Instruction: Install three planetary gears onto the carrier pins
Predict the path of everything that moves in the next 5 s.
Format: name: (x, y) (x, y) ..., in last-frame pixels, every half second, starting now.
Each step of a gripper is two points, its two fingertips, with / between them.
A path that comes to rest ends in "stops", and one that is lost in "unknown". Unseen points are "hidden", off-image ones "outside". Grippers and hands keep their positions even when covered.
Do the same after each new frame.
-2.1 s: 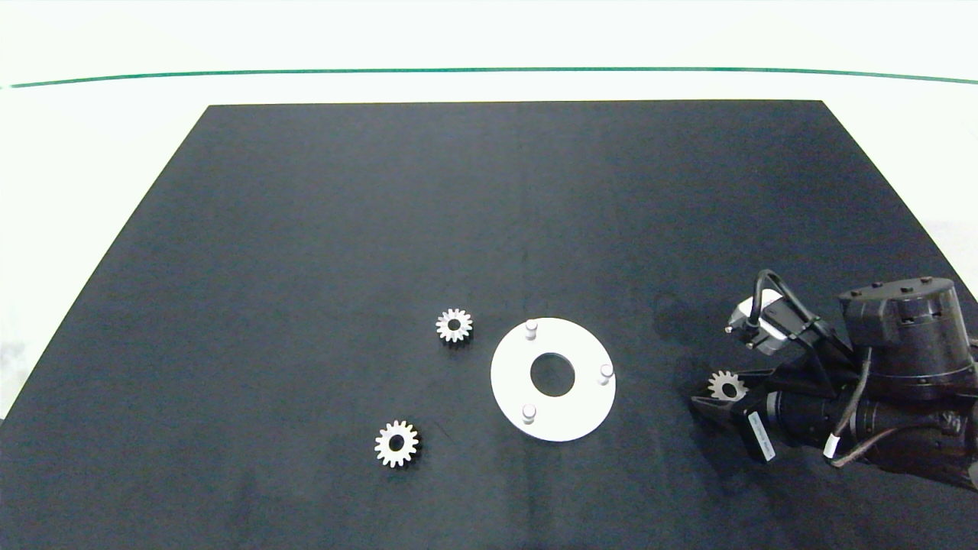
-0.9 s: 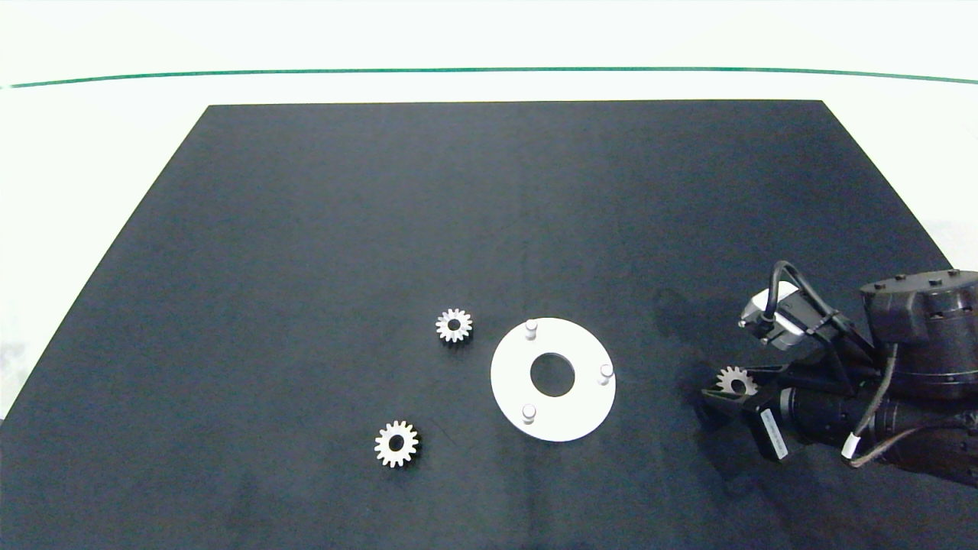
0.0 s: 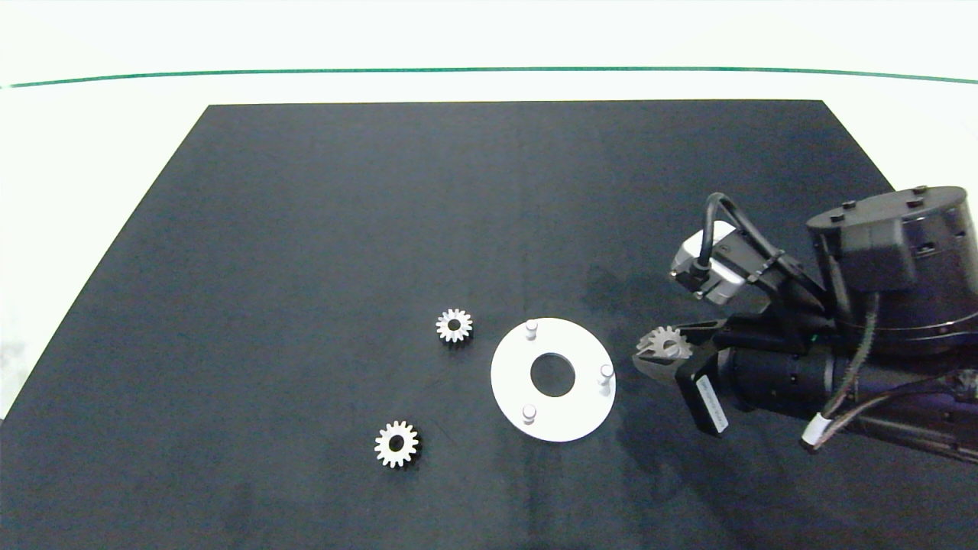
small silver gear: (665, 347) (637, 357) (612, 365) (610, 367) (607, 368) stops
robot's left gripper: outside outside outside outside outside outside outside (26, 512)/outside (250, 439)/(323, 524) (334, 414)/(404, 481) (355, 413)/(420, 474)
robot's right gripper: (643, 348)/(653, 341) (610, 364)/(619, 356) (601, 365)/(610, 357) (599, 365)/(607, 357) (570, 392)/(629, 341) (572, 390)/(634, 337) (690, 394)/(766, 327) outside outside stops

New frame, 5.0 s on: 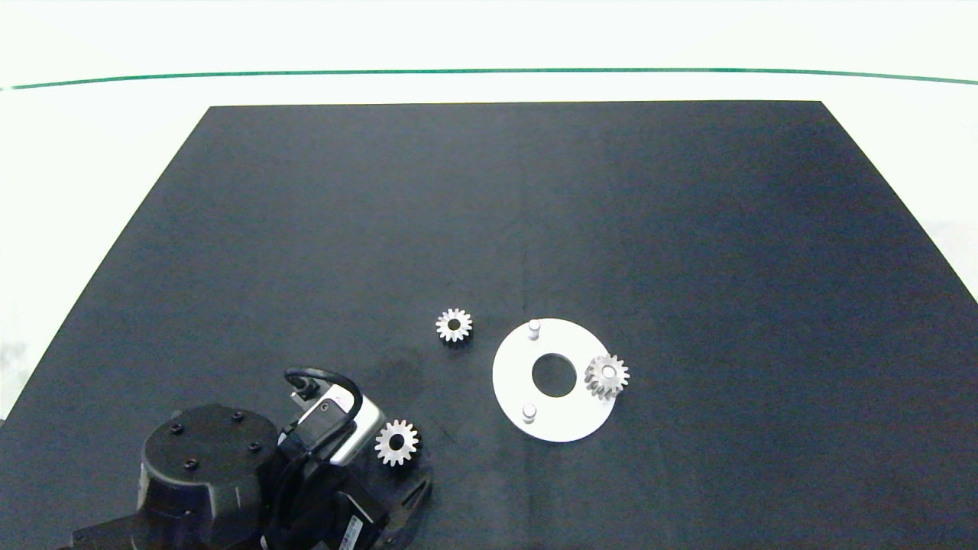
small silver gear: (397, 443) (397, 443) (397, 443) (397, 443) (397, 443) (397, 443) (402, 432) (433, 415) (485, 421) (518, 421) (535, 416)
robot's left gripper: (355, 413)/(420, 474) (364, 415)/(419, 466) (369, 420)/(413, 461) (375, 425)/(409, 457) (383, 433)/(406, 455) (388, 437)/(401, 449) (392, 434)/(398, 440) (434, 417)/(440, 424) (475, 408)/(482, 416) (523, 410)/(529, 417) (531, 403)/(538, 410)

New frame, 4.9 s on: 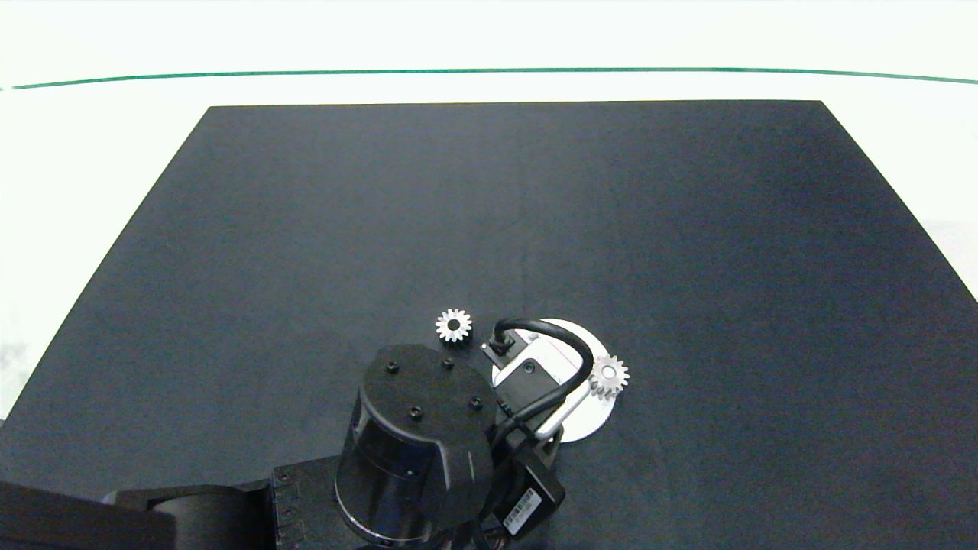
robot's left gripper: (533, 402)/(539, 409) (528, 403)/(534, 410) (525, 404)/(531, 411) (526, 405)/(532, 412) (529, 406)/(535, 413) (497, 374)/(566, 452) (494, 366)/(565, 445) (420, 286)/(491, 346) (435, 287)/(502, 340) (442, 307)/(502, 355) (434, 309)/(483, 348)

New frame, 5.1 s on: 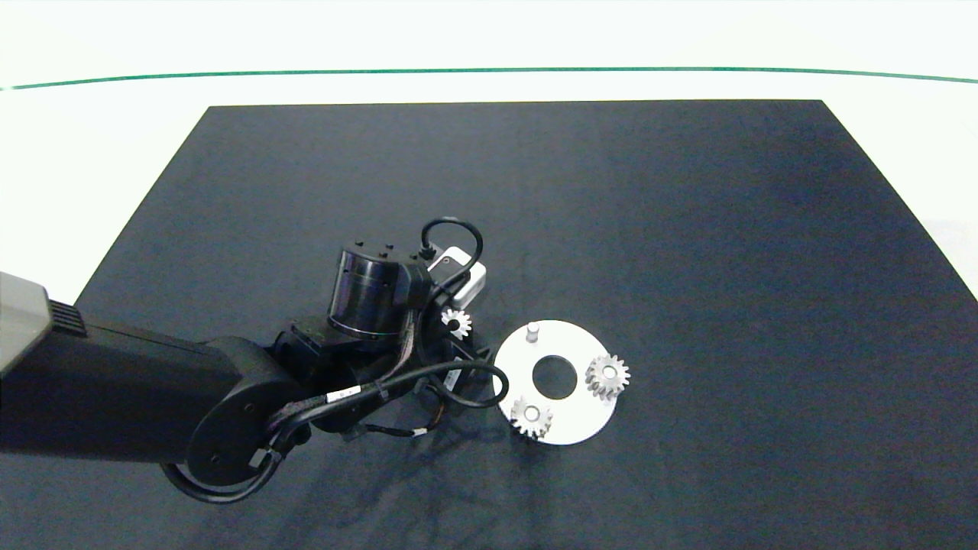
small silver gear: (454, 327) (454, 327) (454, 327) (455, 327) (468, 326) (491, 324) (513, 323) (528, 320) (536, 322) (543, 322) (544, 321)
robot's left gripper: (435, 311)/(481, 348) (439, 310)/(477, 340) (442, 315)/(469, 336) (446, 319)/(464, 333) (451, 324)/(459, 331) (461, 316)/(468, 321) (510, 317)/(518, 324) (524, 316)/(532, 323) (531, 317)/(538, 323) stops

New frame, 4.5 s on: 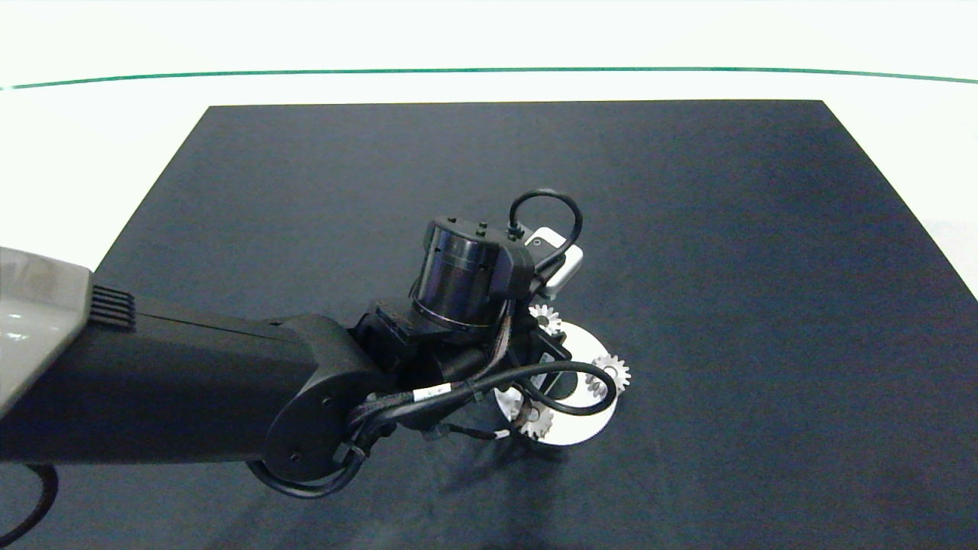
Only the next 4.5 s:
robot's left gripper: (536, 320)/(544, 326) (537, 319)/(545, 326) (539, 316)/(547, 322) (540, 314)/(547, 320) (535, 315)/(543, 321) (528, 317)/(535, 323) (500, 293)/(567, 346) (500, 292)/(568, 346) (417, 266)/(499, 331) outside/(121, 340)

